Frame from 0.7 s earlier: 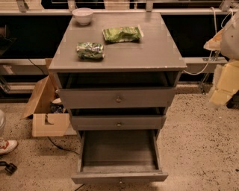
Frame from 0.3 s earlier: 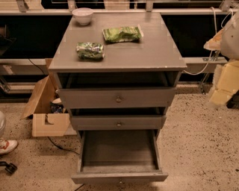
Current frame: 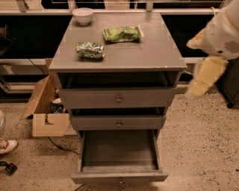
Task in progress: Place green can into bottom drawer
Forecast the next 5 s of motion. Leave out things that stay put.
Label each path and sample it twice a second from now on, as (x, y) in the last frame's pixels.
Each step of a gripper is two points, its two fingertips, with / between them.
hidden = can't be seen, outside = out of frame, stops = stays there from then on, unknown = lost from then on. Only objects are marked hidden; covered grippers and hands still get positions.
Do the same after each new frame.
green can: (90, 51) (90, 51) (90, 51) (90, 51) (90, 51) (90, 51) (90, 51) (88, 51) (88, 50) (93, 46) (105, 50)
robot gripper: (189, 97)/(187, 44) (154, 87)/(162, 43) (135, 78)/(145, 40) (122, 70)/(133, 37) (109, 63)/(120, 33) (96, 62)/(106, 33) (87, 62)/(97, 35) (84, 60)/(91, 40) (88, 58)/(94, 42) (94, 56)/(100, 39) (107, 62)/(113, 42)

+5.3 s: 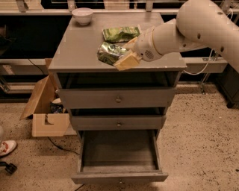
green can: (115, 55) (118, 63) (124, 81) (130, 105) (132, 113) (135, 125) (137, 138) (137, 143) (136, 148) (134, 149) (131, 149)
robot gripper: (117, 68)/(123, 47) (119, 75)/(125, 55) (124, 92)/(129, 74) (130, 115)/(135, 99) (131, 123)/(137, 107) (135, 134)/(140, 120) (137, 146)/(142, 133) (136, 151)/(141, 139) (135, 156)/(140, 145) (133, 156)/(139, 146) (130, 156)/(136, 147)

